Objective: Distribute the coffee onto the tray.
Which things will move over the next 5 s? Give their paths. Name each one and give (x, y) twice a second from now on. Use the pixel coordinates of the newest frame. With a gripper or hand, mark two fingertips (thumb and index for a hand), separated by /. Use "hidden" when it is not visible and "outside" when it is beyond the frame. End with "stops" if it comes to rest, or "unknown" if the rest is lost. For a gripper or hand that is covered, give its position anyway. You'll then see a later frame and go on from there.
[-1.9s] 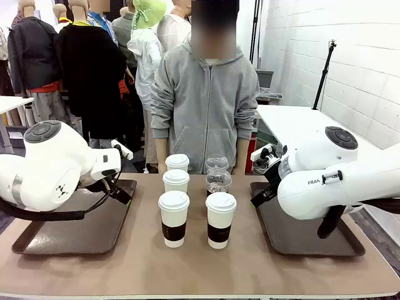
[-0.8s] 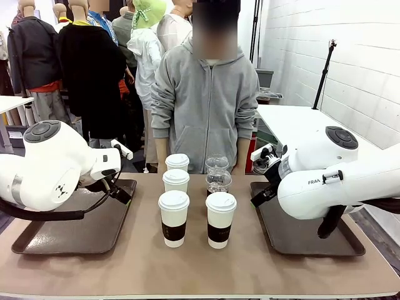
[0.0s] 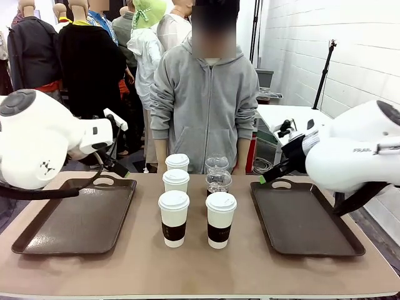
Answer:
white paper coffee cup with dark sleeve: (177, 176) (177, 176) (177, 176) (177, 176) (177, 176) (177, 176) (177, 176) (177, 176) (162, 159) (121, 161) (98, 168)
left gripper: (127, 175)/(127, 171) (123, 167)/(123, 164) (115, 168)/(118, 165) stops
right gripper: (261, 181)/(261, 178) (270, 174)/(270, 171) (273, 175)/(272, 173) (275, 175)/(274, 173) (276, 175)/(274, 172) (276, 175)/(274, 172) (276, 175)/(274, 172) (276, 175)/(274, 172) (276, 175)/(274, 172) (277, 168)/(276, 165) (274, 167)/(274, 159)
hand on the left: (167, 182)/(162, 188) (167, 182)/(162, 188) (167, 182)/(162, 188) (167, 182)/(162, 188) (167, 180)/(162, 187) (177, 157)/(164, 164) (189, 154)/(162, 168) (187, 160)/(165, 170) (171, 142)/(152, 152) (133, 148)/(107, 154) (109, 153)/(85, 159)

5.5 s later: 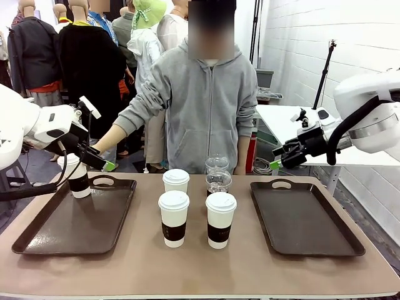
white paper coffee cup with dark sleeve: (174, 218) (174, 218) (174, 218) (174, 218) (174, 218) (174, 218) (174, 218) (174, 218) (173, 217) (170, 211) (164, 203)
right gripper: (271, 166)/(273, 152) (271, 165)/(272, 152) (269, 166)/(269, 153) (266, 170)/(265, 157) (265, 173)/(264, 160) (264, 175)/(262, 163) (255, 176)/(253, 163) (244, 179)/(242, 166) (242, 179)/(240, 167) (240, 179)/(237, 167) (237, 179)/(234, 168)
hand on the left: (84, 159)/(62, 164) (106, 158)/(91, 154) (144, 163)/(135, 159) (179, 171)/(172, 177) (174, 172)/(168, 178) (170, 172)/(164, 178) (167, 160)/(161, 168) (171, 147)/(159, 159) (187, 182)/(164, 193) (183, 180)/(165, 191) (176, 176)/(162, 187)
hand on the right: (233, 180)/(237, 187) (235, 181)/(239, 188) (239, 182)/(243, 189) (241, 182)/(245, 189) (239, 182)/(242, 189) (236, 182)/(240, 189) (234, 181)/(238, 188) stops

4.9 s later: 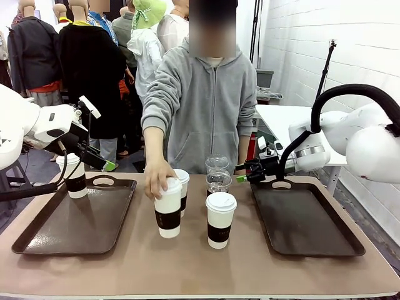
white paper coffee cup with dark sleeve: (168, 206) (151, 189) (134, 172) (105, 164) (70, 179) (58, 189) (56, 191) stops
clear plastic iced coffee cup: (216, 177) (216, 177) (216, 177) (216, 177) (216, 177) (215, 176) (214, 175) (220, 166) (238, 151) (259, 154) (270, 165)
right gripper: (238, 179)/(235, 167) (234, 180)/(232, 168) (231, 180)/(228, 168) (227, 180)/(225, 169) (222, 182)/(220, 170) (218, 183)/(217, 173) (217, 182)/(216, 173) (222, 174)/(221, 166) (239, 158)/(237, 150) (260, 161)/(258, 153) (271, 174)/(269, 166)
hand on the left: (179, 179)/(166, 190) (162, 166)/(147, 174) (145, 153)/(129, 158) (117, 147)/(98, 148) (83, 159)/(58, 166) (72, 168)/(44, 177) (73, 173)/(37, 177) (110, 166)/(81, 168) (180, 152)/(175, 158) (178, 169)/(171, 174) (178, 171)/(171, 176)
hand on the right: (234, 178)/(238, 185) (234, 178)/(238, 185) (235, 179)/(239, 185) (235, 178)/(239, 185) (233, 177)/(237, 184) (233, 176)/(236, 183) (233, 176)/(236, 182) (234, 177)/(238, 184) (238, 180)/(242, 187) stops

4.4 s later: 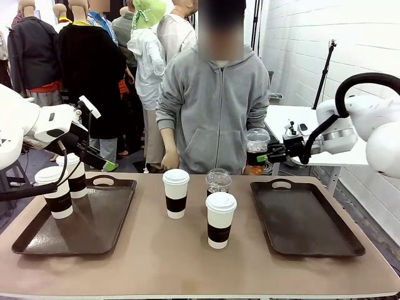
white paper coffee cup with dark sleeve: (176, 193) (176, 193) (176, 193) (176, 193) (176, 193) (176, 193) (177, 190) (180, 176) (147, 182) (114, 189) (88, 194)
clear plastic iced coffee cup: (257, 151) (268, 163) (279, 174) (275, 176) stops
right gripper: (258, 159)/(256, 151) (269, 171)/(267, 163) (280, 184)/(277, 176) (276, 186)/(274, 178) (274, 187)/(272, 179) (274, 188)/(272, 178) (278, 187)/(274, 175) (286, 187)/(281, 176) (288, 188)/(282, 177) (290, 189)/(283, 178) (291, 190)/(284, 179)
hand on the left: (177, 169)/(171, 173) (178, 171)/(171, 176) (178, 172)/(172, 178) (175, 173)/(169, 179) (179, 165)/(167, 169) (188, 159)/(169, 161) (192, 173)/(170, 173) (190, 156)/(176, 161) (159, 165)/(139, 166) (127, 173)/(102, 172) (103, 180)/(71, 175)
hand on the right: (242, 181)/(246, 188) (241, 181)/(245, 188) (241, 181)/(244, 188) (236, 181)/(240, 188) (234, 180)/(237, 187) stops

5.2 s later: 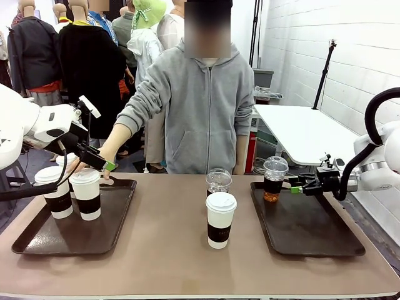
right gripper: (291, 190)/(284, 179) (292, 190)/(284, 179) (293, 194)/(285, 184) (294, 199)/(287, 188) (292, 203)/(285, 190) (291, 208)/(284, 193) (291, 211)/(284, 196) (287, 209)/(279, 194) (281, 208)/(273, 192) (272, 208)/(264, 192) (276, 209)/(267, 193)
hand on the left: (106, 179)/(69, 172) (190, 163)/(186, 168) (179, 174)/(174, 180) (177, 177)/(171, 183) (176, 178)/(170, 183) (173, 177)/(168, 182) (167, 176)/(161, 182) stops
hand on the right: (232, 178)/(236, 185) (236, 179)/(239, 186) (241, 179)/(245, 186) (242, 180)/(246, 187) (241, 181)/(245, 188) (236, 181)/(239, 187) (229, 179)/(233, 186) (232, 169)/(234, 174) (234, 164)/(238, 170) (236, 167)/(246, 178) (237, 177)/(250, 190)

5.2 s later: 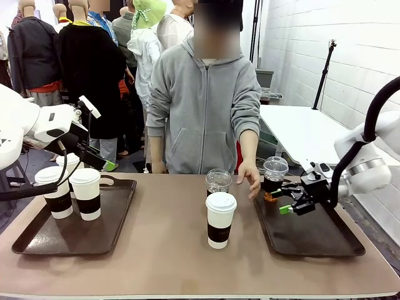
white paper coffee cup with dark sleeve: (220, 219) (220, 219) (220, 219) (230, 204) (216, 168) (185, 136) (166, 139) (137, 153) (120, 166) (107, 176) (108, 176)
right gripper: (280, 211)/(272, 194) (289, 212)/(281, 196) (291, 212)/(283, 196) (291, 212)/(283, 196) (291, 212)/(283, 196) (291, 212)/(282, 196) (287, 212)/(279, 195) (279, 210)/(270, 194) (266, 208)/(260, 192) (253, 207)/(249, 192) (244, 208)/(242, 193)
hand on the left: (166, 172)/(161, 178) (164, 170)/(159, 175) (164, 168)/(159, 173) (167, 160)/(161, 166) (179, 141)/(172, 151) (191, 122)/(183, 138) (173, 126)/(162, 141) (143, 140)/(127, 150) (128, 153)/(110, 158) (117, 164)/(100, 161) (119, 167)/(111, 152)
hand on the right: (238, 183)/(251, 196) (230, 192)/(242, 214) (223, 199)/(230, 223) (228, 186)/(237, 205) (218, 153)/(220, 168) (195, 123)/(190, 133) (198, 129)/(207, 137) (222, 165)/(227, 172) (230, 172)/(234, 179) (237, 178)/(241, 185) (239, 179)/(243, 186)

